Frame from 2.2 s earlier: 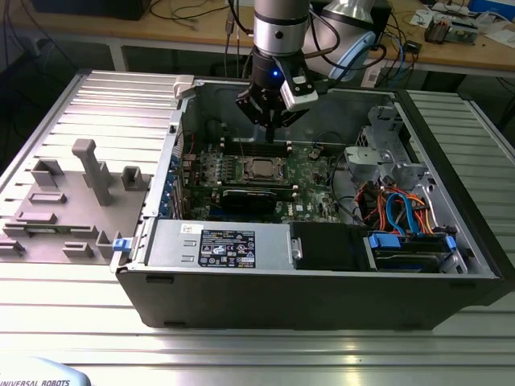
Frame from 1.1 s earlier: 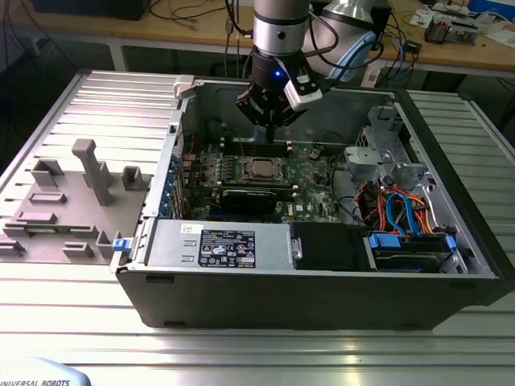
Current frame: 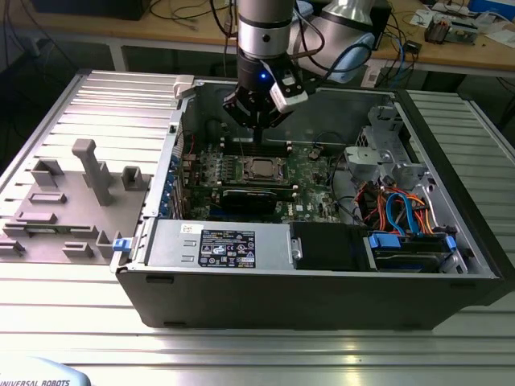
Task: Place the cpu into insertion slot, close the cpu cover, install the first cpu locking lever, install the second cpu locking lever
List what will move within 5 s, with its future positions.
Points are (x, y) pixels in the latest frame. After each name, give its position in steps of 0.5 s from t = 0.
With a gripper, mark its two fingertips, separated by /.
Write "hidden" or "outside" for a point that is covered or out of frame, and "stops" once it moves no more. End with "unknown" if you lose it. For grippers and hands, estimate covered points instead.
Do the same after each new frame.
gripper: (257, 143)/(257, 143) (249, 144)/(249, 144) (240, 143)/(239, 143) (234, 143)/(233, 143) (232, 142)/(232, 142) (231, 140)/(231, 140) (232, 137)/(231, 137) (232, 136)/(232, 135) (235, 135)/(235, 135) stops

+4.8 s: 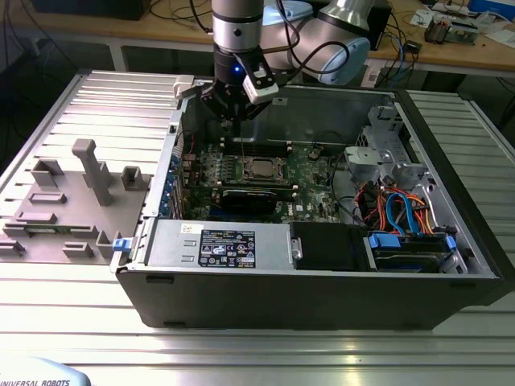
metal cpu locking lever: (242, 143) (242, 143) (243, 143) (244, 143) (245, 143) (246, 144) (251, 146) (255, 148) (259, 150) stops
metal cpu locking lever: (280, 166) (280, 166) (280, 166) (280, 166) (280, 166) (279, 166) (273, 168) (268, 170) (262, 172) stops

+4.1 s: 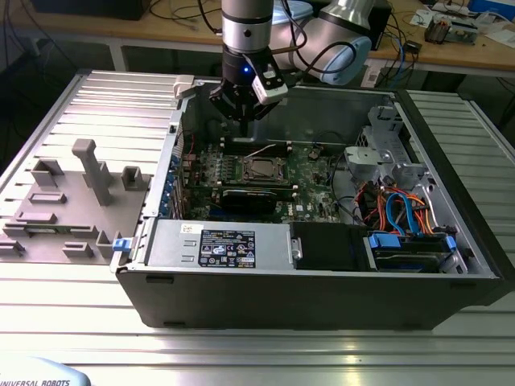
gripper: (243, 135)/(243, 135) (244, 135)/(243, 135) (245, 136)/(244, 136) (247, 137)/(246, 137) (247, 137)/(246, 137) (247, 137)/(246, 137) (247, 137)/(246, 137) (247, 137)/(246, 137) (249, 138)/(248, 138) (250, 140)/(250, 140) (254, 142)/(254, 142)

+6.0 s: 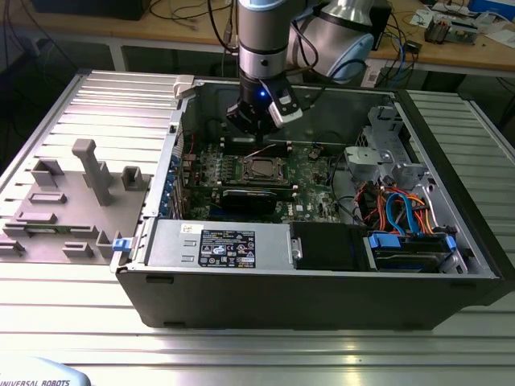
gripper: (258, 146)/(258, 146) (262, 147)/(262, 147) (264, 147)/(264, 147) (267, 148)/(266, 148) (268, 150)/(268, 150) (270, 151)/(270, 151) stops

